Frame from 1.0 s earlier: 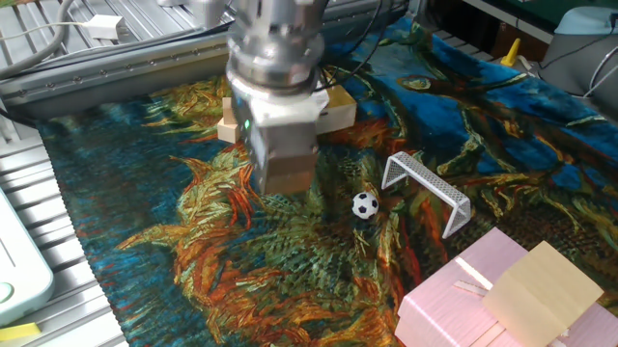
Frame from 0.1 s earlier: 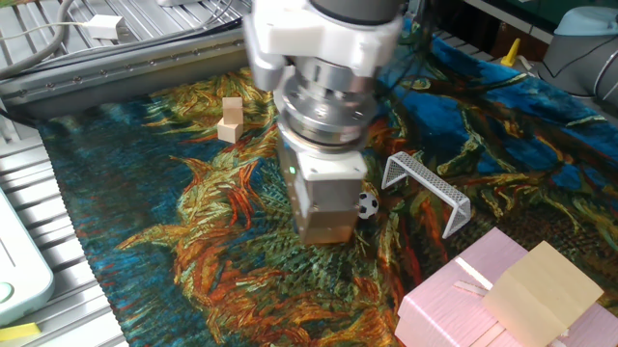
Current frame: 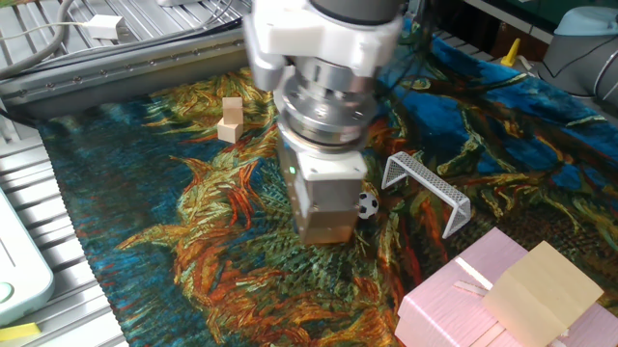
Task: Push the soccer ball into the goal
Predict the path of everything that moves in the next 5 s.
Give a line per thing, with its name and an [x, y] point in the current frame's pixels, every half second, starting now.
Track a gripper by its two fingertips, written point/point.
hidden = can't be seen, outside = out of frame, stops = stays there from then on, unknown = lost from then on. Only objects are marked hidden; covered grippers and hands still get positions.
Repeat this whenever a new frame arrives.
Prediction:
black and white soccer ball: [365, 205] hidden hidden hidden [365, 205] [373, 201] [383, 197] [387, 195] [388, 194] [391, 192] [393, 191]
gripper: [306, 224]/[305, 219] [324, 218]/[323, 213] [340, 195]/[338, 191] [345, 194]/[344, 189] [352, 197]/[351, 193] [362, 196]/[361, 192] [373, 193]/[372, 189] [380, 192]/[379, 188] stops

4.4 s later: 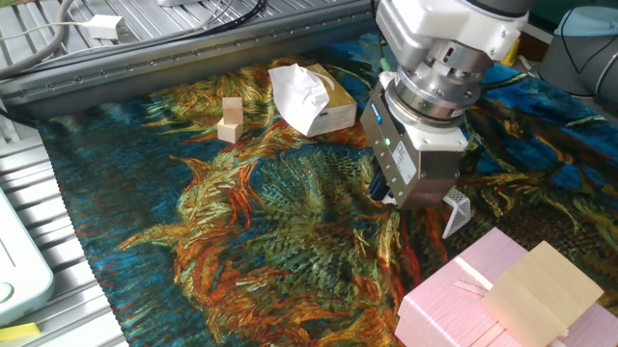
black and white soccer ball: [391, 192] [392, 191] [394, 191] [397, 190] hidden hidden hidden [419, 178] stops
small white soccer goal: [427, 191] [427, 191] [427, 191] [427, 190] [435, 186] [441, 184] stops
gripper: [383, 189]/[382, 185] [381, 192]/[379, 188] [382, 194]/[380, 190] [387, 192]/[384, 188] [408, 191]/[405, 188] [424, 187]/[422, 184] [402, 185]/[400, 181] [405, 167]/[403, 163] [425, 128]/[422, 125] [437, 111]/[434, 108] [441, 112]/[438, 108]

